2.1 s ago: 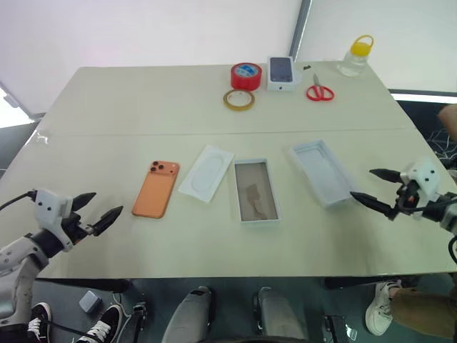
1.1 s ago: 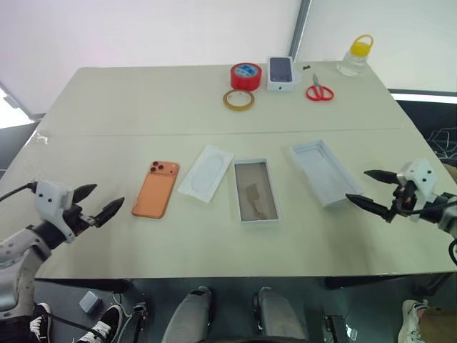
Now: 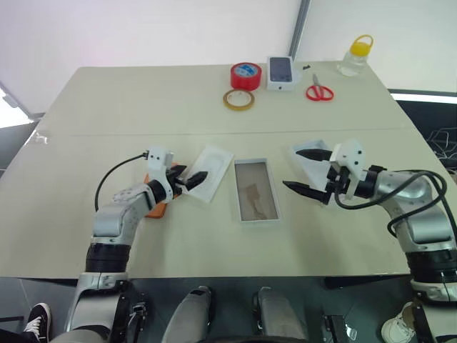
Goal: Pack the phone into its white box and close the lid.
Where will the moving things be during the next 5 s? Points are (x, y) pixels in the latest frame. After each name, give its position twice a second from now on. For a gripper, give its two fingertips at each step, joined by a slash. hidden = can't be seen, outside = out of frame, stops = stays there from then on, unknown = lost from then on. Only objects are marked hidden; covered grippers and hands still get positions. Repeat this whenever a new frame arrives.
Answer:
white insert tray: (206, 174) (210, 175) (214, 177) (215, 177) (211, 173) (210, 163) (213, 159) (216, 164) (220, 169) (230, 180) (231, 181)
white box base with brown interior: (257, 191) (257, 191) (257, 191) (257, 191) (257, 191) (246, 186) (231, 181) (228, 178) (225, 176) (232, 182) (231, 182)
left gripper: (187, 166)/(208, 172) (195, 174)/(211, 177) (199, 182)/(209, 180) (201, 185)/(206, 180) (197, 182)/(201, 177) (196, 173)/(199, 168) (200, 168)/(204, 164) (208, 172)/(215, 167) (216, 176)/(225, 170) (213, 170)/(226, 163) (174, 158)/(194, 155)
right gripper: (296, 152)/(282, 182) (290, 160)/(279, 191) (283, 171)/(276, 203) (272, 195)/(268, 225) (257, 213)/(257, 229) (243, 211)/(241, 217) (234, 199)/(232, 209) (253, 184)/(248, 202) (272, 170)/(264, 196) (264, 157)/(255, 179) (231, 166)/(230, 168)

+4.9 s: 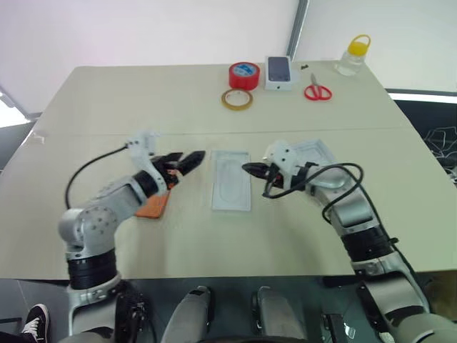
orange phone: (156, 189) (156, 189) (156, 189) (156, 188) (156, 188) (156, 190) (157, 189) (168, 191) (168, 189) (168, 187) (170, 181)
left gripper: (184, 153)/(206, 151) (136, 179)/(146, 174) (141, 190)/(154, 184) (147, 190)/(163, 183) (152, 191)/(168, 184) (154, 194)/(167, 188) (159, 197)/(167, 192) (164, 194)/(169, 190) (163, 192)/(168, 188) (163, 190)/(167, 186) (165, 183)/(169, 180)
right gripper: (243, 165)/(241, 167) (186, 170)/(185, 172) (172, 186)/(171, 189) (171, 187)/(170, 190) (170, 188)/(169, 191) (170, 188)/(169, 191) (171, 188)/(170, 191) (187, 156)/(182, 169) (203, 178)/(200, 188) (219, 199)/(217, 206) (224, 209)/(224, 215)

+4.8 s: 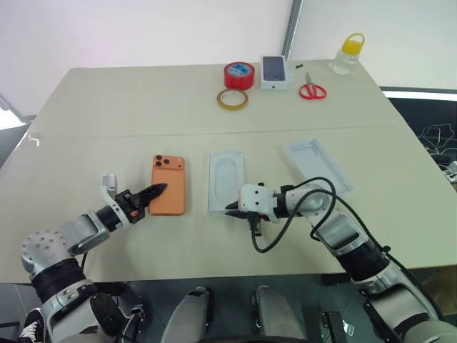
orange phone: (168, 185) (173, 174) (184, 168) (211, 177) (224, 182) (229, 185) (228, 186) (230, 186) (265, 187) (286, 188) (284, 189)
white insert tray: (226, 181) (225, 184) (224, 186) (228, 186) (228, 186) (228, 186) (228, 186) (230, 186) (265, 188) (286, 189) (284, 189)
white box base with brown interior: (226, 182) (225, 186) (224, 187) (228, 188) (228, 188) (228, 188) (228, 188) (231, 188) (266, 189) (286, 190) (285, 191)
white box lid with orange phone picture: (320, 171) (320, 171) (320, 171) (326, 174) (326, 174) (326, 174) (326, 174) (328, 174) (332, 176) stops
left gripper: (163, 188)/(167, 184) (168, 177)/(173, 173) (179, 171)/(184, 168) (206, 179)/(211, 176) (214, 184)/(223, 172) (210, 184)/(221, 173) (197, 182)/(204, 177) (206, 189)/(209, 186) (242, 191)/(245, 188) (263, 191)/(266, 189) (255, 187)/(258, 185)
right gripper: (225, 208)/(224, 214) (223, 211)/(223, 216) (218, 204)/(216, 228) (261, 175)/(255, 199) (259, 173)/(253, 197) (257, 171)/(250, 196) (255, 176)/(252, 187) (256, 179)/(255, 182) (287, 180)/(285, 182) (305, 181)/(303, 184) (304, 184)/(302, 187)

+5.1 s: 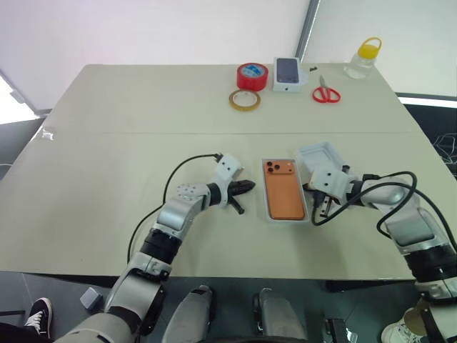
white box lid with orange phone picture: (332, 176) (332, 176) (332, 176) (332, 176) (332, 176) (332, 176) (331, 174) (305, 153) (253, 118) (237, 161) (246, 177)
left gripper: (253, 186)/(256, 184) (234, 161)/(245, 171) (212, 157)/(226, 182) (209, 164)/(223, 195) (214, 165)/(232, 193) (219, 168)/(239, 194) (221, 167)/(242, 192) (216, 158)/(237, 183) (208, 144)/(229, 168) (209, 152)/(223, 169) (232, 177)/(237, 179)
right gripper: (303, 185)/(302, 187) (311, 154)/(303, 165) (317, 166)/(306, 185) (316, 161)/(305, 192) (314, 159)/(307, 194) (312, 159)/(309, 196) (314, 163)/(316, 187) (292, 152)/(291, 165) (249, 137)/(245, 135) (238, 178)/(233, 175) (247, 185)/(242, 182)

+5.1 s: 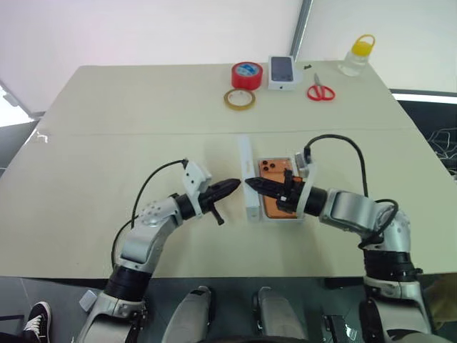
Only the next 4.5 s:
white box lid with orange phone picture: (249, 178) (256, 178) (265, 177) (259, 179) (264, 180) (280, 183) (285, 187) (284, 188) stops
left gripper: (238, 183)/(241, 181) (249, 181)/(252, 178) (259, 174)/(263, 171) (232, 156)/(235, 153) (237, 169)/(240, 167) (253, 182)/(256, 180) (257, 185)/(260, 183) (258, 185)/(260, 183) (267, 175)/(270, 173) (273, 167)/(276, 165)
right gripper: (249, 184)/(244, 180) (272, 181)/(266, 176) (309, 175)/(303, 171) (294, 167)/(298, 177) (291, 169)/(293, 182) (298, 167)/(299, 181) (303, 175)/(304, 188) (302, 184)/(302, 195) (294, 194)/(294, 200) (286, 198)/(285, 200)

